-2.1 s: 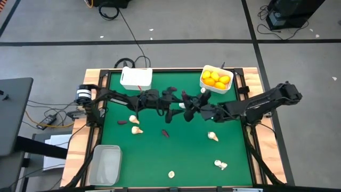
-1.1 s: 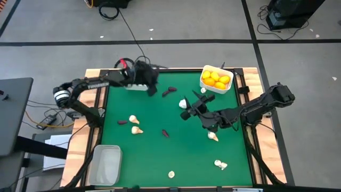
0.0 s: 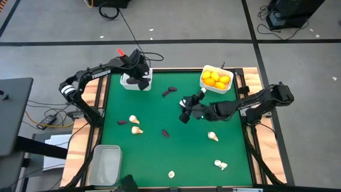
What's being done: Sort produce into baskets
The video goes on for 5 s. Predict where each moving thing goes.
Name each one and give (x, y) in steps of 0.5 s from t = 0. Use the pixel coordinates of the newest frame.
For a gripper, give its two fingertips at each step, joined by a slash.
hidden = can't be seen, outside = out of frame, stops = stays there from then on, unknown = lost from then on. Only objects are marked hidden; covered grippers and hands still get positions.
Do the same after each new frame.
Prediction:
large purple eggplant: (137, 81) hidden hidden hidden hidden (142, 95) stops
white plastic basket: (136, 78) (136, 78) (136, 78) (136, 78) (134, 83) (134, 84) (133, 84) (133, 83) (131, 82) (126, 81) (127, 83)
robot's left gripper: (145, 76)/(149, 83) (158, 85)/(160, 93) (162, 90)/(164, 99) (165, 89)/(168, 96) (164, 90)/(166, 95) (164, 92)/(164, 93) (146, 84)/(147, 85) (135, 78)/(137, 82) (128, 73)/(131, 78) (125, 72)/(128, 76) (135, 81)/(137, 85)

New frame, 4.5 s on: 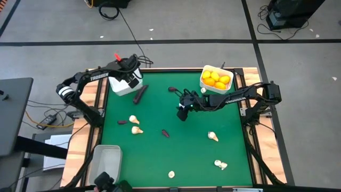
large purple eggplant: (140, 94) (141, 96) (142, 98) (142, 98) (142, 97) (141, 96) (142, 93) (139, 89) (129, 86) hidden hidden
white plastic basket: (126, 81) (127, 83) (128, 85) (128, 85) (127, 86) (125, 87) (125, 87) (126, 87) (126, 87) (128, 87) (131, 88)
robot's left gripper: (125, 72)/(128, 76) (135, 81)/(137, 85) (150, 84)/(152, 89) (154, 89)/(155, 94) (153, 90)/(154, 95) (152, 93)/(153, 97) (155, 90)/(155, 92) (153, 80)/(154, 83) (133, 77)/(135, 81) (139, 79)/(141, 83) (146, 84)/(146, 88)

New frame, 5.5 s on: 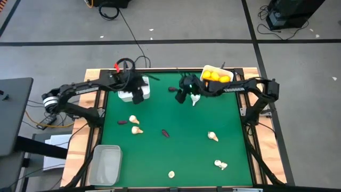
small purple eggplant: (172, 89) hidden hidden hidden hidden hidden hidden hidden hidden (132, 87) (132, 87)
robot's left gripper: (140, 86)/(142, 91) (139, 103)/(140, 106) (134, 95)/(136, 97) (148, 91)/(149, 93) (158, 92)/(159, 96) (158, 92)/(159, 95) (145, 86)/(146, 87) (136, 80)/(139, 82) (143, 85)/(145, 90) (155, 109)/(155, 115) (155, 119)/(155, 125)
robot's right gripper: (175, 91)/(180, 85) (170, 90)/(174, 85) (171, 92)/(173, 88) (167, 91)/(168, 89) (160, 95)/(161, 92) (160, 95)/(161, 92) (168, 97)/(171, 92) (169, 108)/(173, 102) (165, 133)/(167, 126) (166, 138)/(168, 132) (165, 138)/(167, 133)

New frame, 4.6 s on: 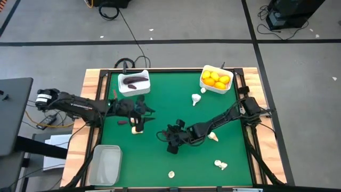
small purple eggplant: (165, 133) (163, 132) (160, 126) (158, 121) (156, 122) hidden hidden hidden (146, 85) stops
robot's left gripper: (155, 112)/(155, 118) (155, 120)/(154, 126) (156, 124)/(156, 131) (155, 115)/(157, 124) (155, 118)/(155, 126) (156, 118)/(156, 121) (147, 90)/(148, 92) (140, 82)/(142, 83) (133, 84)/(139, 88) (123, 112)/(125, 118) (118, 119)/(121, 125)
robot's right gripper: (166, 139)/(169, 132) (165, 137)/(167, 133) (164, 126)/(164, 125) (161, 125)/(161, 125) (160, 124)/(160, 124) (159, 124)/(159, 123) (161, 122)/(165, 116) (161, 123)/(164, 117) (161, 123)/(164, 116) (161, 125)/(163, 118) (159, 127)/(161, 119)

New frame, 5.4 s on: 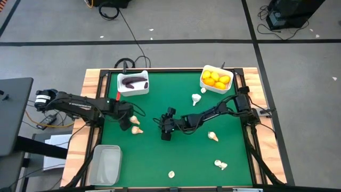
large white garlic bulb: (196, 99) (196, 99) (196, 99) (196, 99) (196, 99) (196, 99) (186, 107) (177, 115) (171, 122) (170, 126) (166, 129)
robot's left gripper: (124, 116)/(125, 118) (128, 88)/(129, 90) (126, 78)/(129, 80) (129, 79)/(134, 85) (147, 98)/(150, 105) (152, 106)/(154, 113) (154, 106)/(156, 113) (162, 110)/(164, 117) (167, 117)/(167, 125) (170, 122)/(170, 130) (170, 123)/(170, 129)
robot's right gripper: (158, 126)/(160, 119) (158, 128)/(160, 120) (164, 122)/(167, 115) (179, 113)/(183, 106) (196, 99)/(200, 92) (194, 102)/(199, 94) (194, 100)/(197, 97) (174, 113)/(176, 109) (171, 122)/(172, 118) (170, 127)/(171, 122) (170, 128)/(171, 122)

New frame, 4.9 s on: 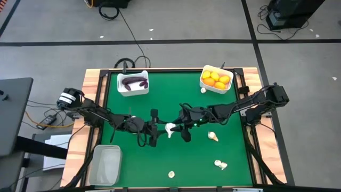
large white garlic bulb: (170, 129) (151, 127) (139, 126) hidden hidden (109, 161) stops
robot's left gripper: (170, 124)/(170, 130) (158, 112)/(159, 118) (122, 130)/(123, 136) (110, 150)/(111, 156) (106, 150)/(108, 159) (128, 138)/(128, 148) (133, 112)/(139, 120) (132, 111)/(137, 118) (132, 115)/(136, 121) (128, 112)/(130, 116) (122, 122)/(123, 126)
robot's right gripper: (170, 128)/(170, 123) (175, 124)/(178, 115) (174, 121)/(178, 113) stops

